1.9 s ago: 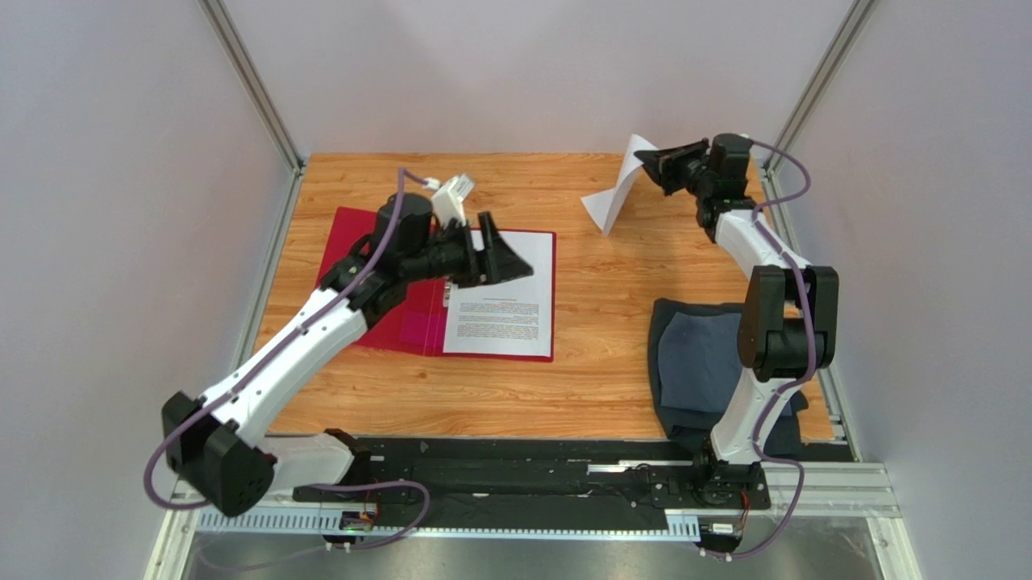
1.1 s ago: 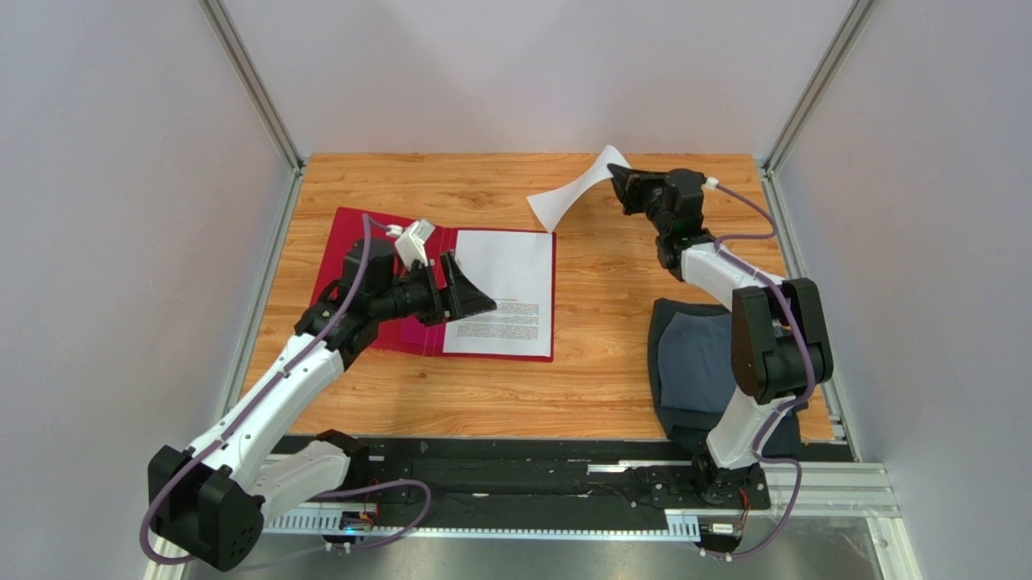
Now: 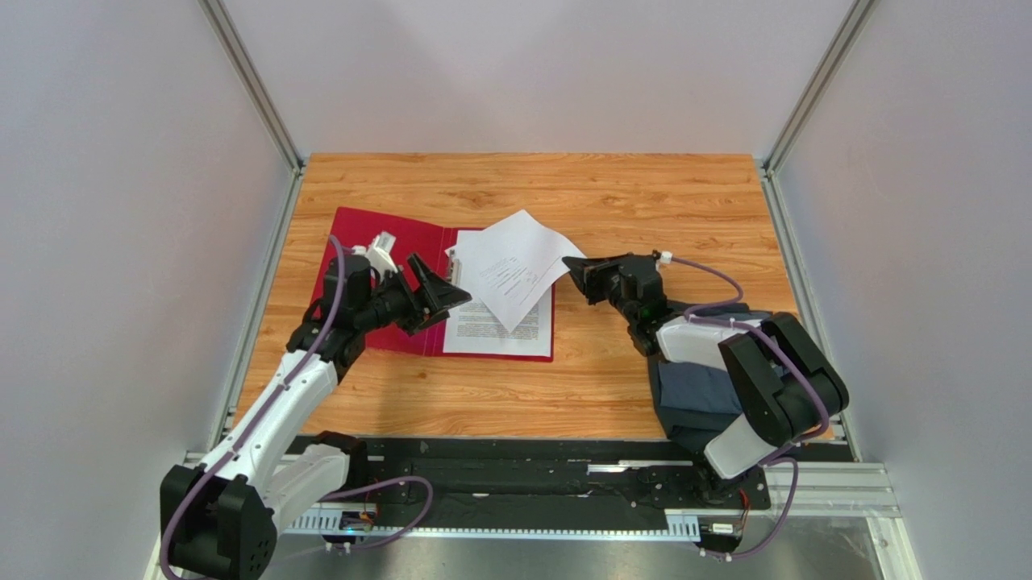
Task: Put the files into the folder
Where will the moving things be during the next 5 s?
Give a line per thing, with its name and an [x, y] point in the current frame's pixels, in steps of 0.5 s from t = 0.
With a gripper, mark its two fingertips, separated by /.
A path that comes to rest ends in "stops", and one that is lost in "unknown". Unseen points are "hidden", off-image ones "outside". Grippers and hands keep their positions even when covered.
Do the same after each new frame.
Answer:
white printed sheet: [514, 267] [505, 274] [502, 285] stops
robot's right gripper: [565, 259]/[565, 259] [548, 278]/[549, 281] [525, 306]/[538, 312] [529, 319]/[542, 321] [528, 322]/[530, 323] [529, 331]/[529, 331] [522, 332]/[522, 332] [522, 333]/[522, 333] [521, 335]/[521, 335] [520, 335]/[522, 335] [516, 331]/[539, 335]

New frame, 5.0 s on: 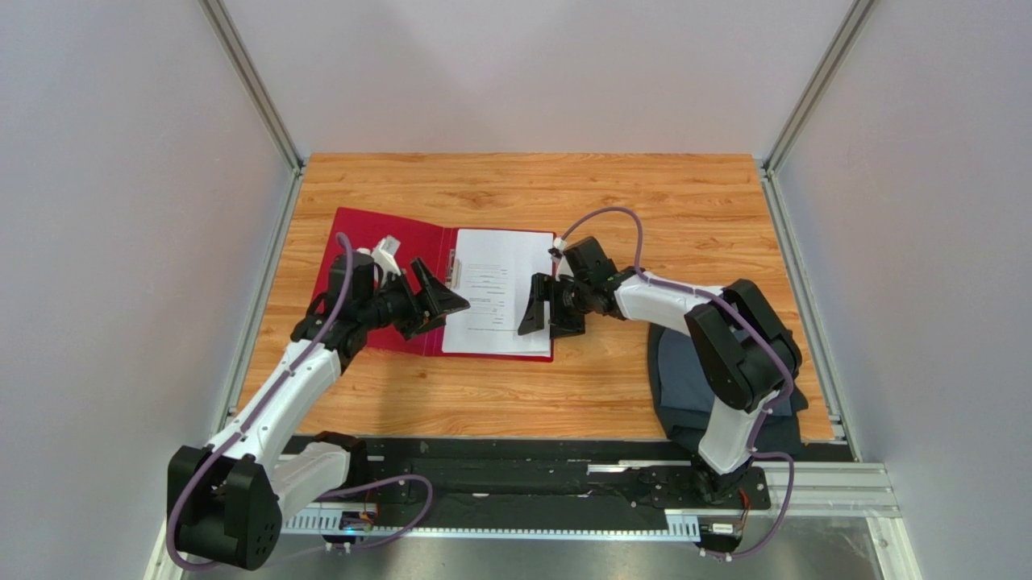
robot's left gripper: [445, 319]/[466, 303] [437, 299]/[458, 281] [433, 286]/[451, 270] [427, 299]/[446, 283] [427, 300]/[446, 284] [425, 298]/[445, 282] [417, 295]/[437, 279] [407, 298]/[427, 281] [396, 319]/[414, 298] stops
robot's right gripper: [519, 333]/[544, 336] [537, 293]/[566, 293] [457, 227]/[476, 229] [442, 247]/[461, 249] [436, 246]/[452, 249] [429, 249]/[440, 252] [424, 273]/[436, 275] [427, 265]/[449, 271] [438, 271]/[446, 280] [435, 271]/[440, 278] [432, 271]/[437, 278]

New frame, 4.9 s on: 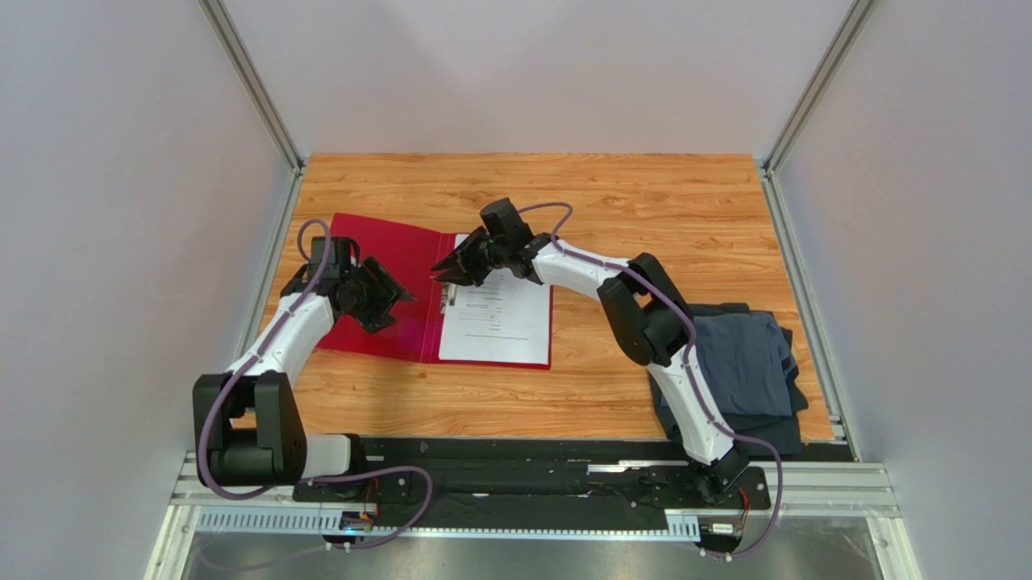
white printed sheet: [495, 300] [495, 300] [499, 292] [504, 291] [511, 294] [520, 293] [524, 288] stops
red folder: [435, 293] [435, 293] [433, 293] [438, 297] [445, 297] [455, 295] [458, 295] [461, 297] stops
robot's left gripper: [395, 318]/[412, 297] [395, 315]/[412, 295] [395, 318]/[412, 298] [392, 332]/[408, 314] [391, 333]/[407, 314] [392, 332]/[408, 314] [453, 281]/[461, 274] [457, 296]/[464, 288] [459, 281]/[466, 274] stops
robot's right gripper: [433, 270]/[437, 277] [434, 278]/[439, 285] [437, 286]/[437, 286] [442, 294]/[442, 294] [455, 298]/[455, 298] [469, 301]/[469, 301] stops

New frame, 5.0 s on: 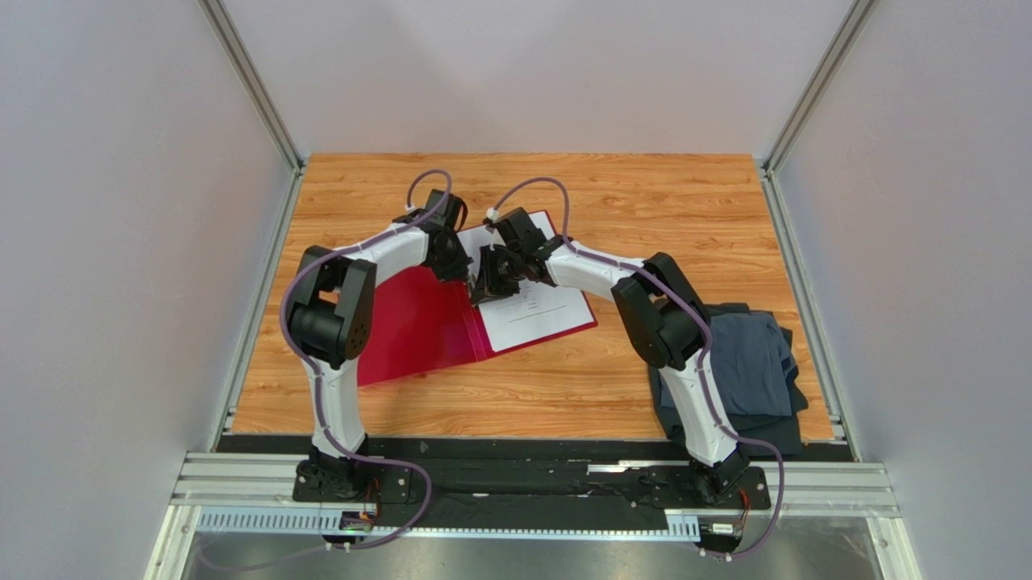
white printed sheet: [526, 282] [527, 279] [530, 276] [536, 287] [538, 291] [539, 296] [539, 304] [538, 302] stops
robot's left gripper: [463, 275]/[463, 275] [465, 274]/[465, 274] [468, 273]/[468, 273] [472, 279]/[472, 279] [475, 284]/[475, 284] [476, 286]/[476, 286] [477, 291]/[477, 291] [474, 292]/[474, 292] [443, 272]/[473, 265] [331, 322]/[366, 294] [326, 369]/[352, 332]
robot's right gripper: [474, 302]/[474, 302] [479, 300]/[479, 300] [487, 299]/[487, 299] [486, 307]/[486, 307] [490, 315]/[490, 315] [486, 319]/[486, 319] [484, 322]/[485, 322] [484, 324]/[493, 328] [495, 320]/[510, 324] [500, 303]/[518, 300] [472, 403]/[490, 358]

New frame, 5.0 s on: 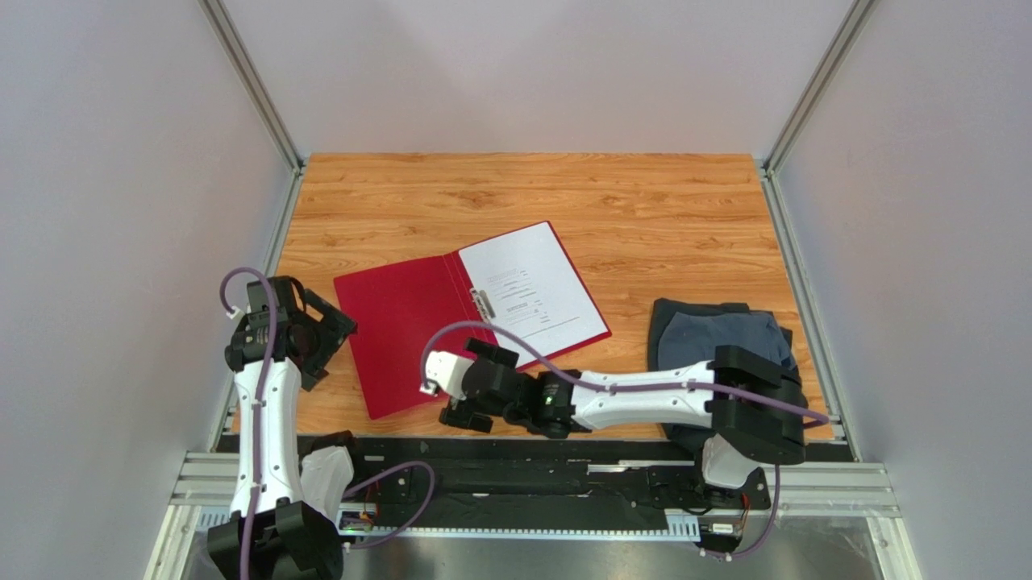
red folder: [474, 317] [474, 316] [474, 307] [496, 283] [531, 261] [531, 277] [535, 284] [537, 285] [536, 285] [513, 284] [490, 284]
robot's left gripper: [326, 369]/[352, 331] [315, 349]/[342, 311] [313, 344]/[340, 306] [330, 309]/[357, 277] [352, 289]/[378, 265] [428, 291]/[454, 274] [488, 302]/[514, 290] [471, 315]/[502, 304] [475, 318]/[501, 307] [455, 301]/[479, 288] [412, 283]/[446, 270]
robot's right gripper: [468, 406]/[483, 359] [429, 404]/[435, 366] [429, 372]/[431, 367] [462, 311]/[462, 311] [539, 313]/[539, 313] [550, 332]/[559, 339] [594, 313]/[624, 321] [583, 292]/[613, 295] [579, 306]/[607, 308] [560, 314]/[574, 315] [552, 308]/[580, 307]

